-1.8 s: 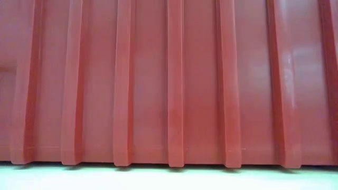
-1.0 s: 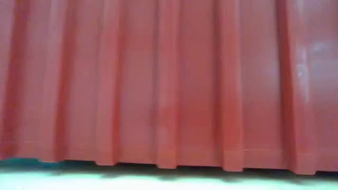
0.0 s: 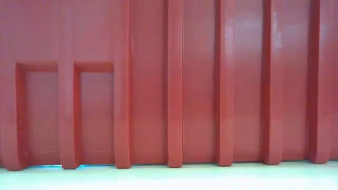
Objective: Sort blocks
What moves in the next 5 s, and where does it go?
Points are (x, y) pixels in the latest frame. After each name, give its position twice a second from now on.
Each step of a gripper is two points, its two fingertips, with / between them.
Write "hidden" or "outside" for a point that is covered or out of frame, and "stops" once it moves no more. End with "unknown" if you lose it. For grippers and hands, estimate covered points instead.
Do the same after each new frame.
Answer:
red plastic bin: (168, 82) (168, 82) (168, 82) (168, 84) (168, 89) (168, 92) (167, 88) (166, 84) stops

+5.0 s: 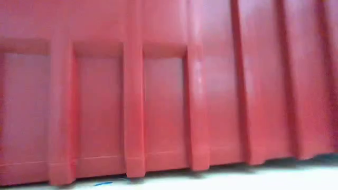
red plastic bin: (164, 85) (197, 82) (193, 73) (191, 77) (197, 79) (199, 80) (204, 77) (195, 65) (198, 67) (201, 73) (201, 71)
black robot gripper: outside outside outside outside (63, 25)/(72, 21) (63, 25)/(72, 21) (62, 23)/(70, 19) outside (59, 15)/(67, 9) (57, 13)/(65, 8) (61, 13)/(68, 8)

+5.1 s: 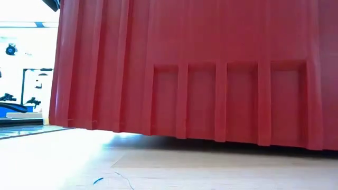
red plastic bin: (201, 70) (204, 71) (204, 73) (203, 74) (203, 74) (204, 74) (205, 75) (218, 76) (236, 79) (240, 80) (240, 80)
black robot gripper: (61, 13)/(69, 7) (66, 13)/(73, 7) (65, 15)/(73, 9) (63, 19)/(71, 13) outside outside (76, 49)/(83, 42) (94, 54)/(105, 47) (108, 62)/(128, 53) (93, 66)/(116, 60) (71, 75)/(85, 71)

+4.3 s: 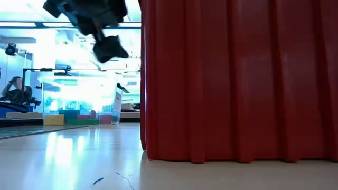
gray segmented mat: (29, 130) (29, 130) (29, 130) (29, 130) (29, 130) (29, 130) (34, 134) (38, 137) stops
black robot gripper: (102, 63)/(128, 56) (80, 72)/(97, 66) (58, 81)/(66, 77) (26, 86)/(30, 84) (3, 94)/(7, 92) (0, 112)/(3, 110) (11, 132)/(15, 131) (31, 121)/(36, 121) outside outside outside

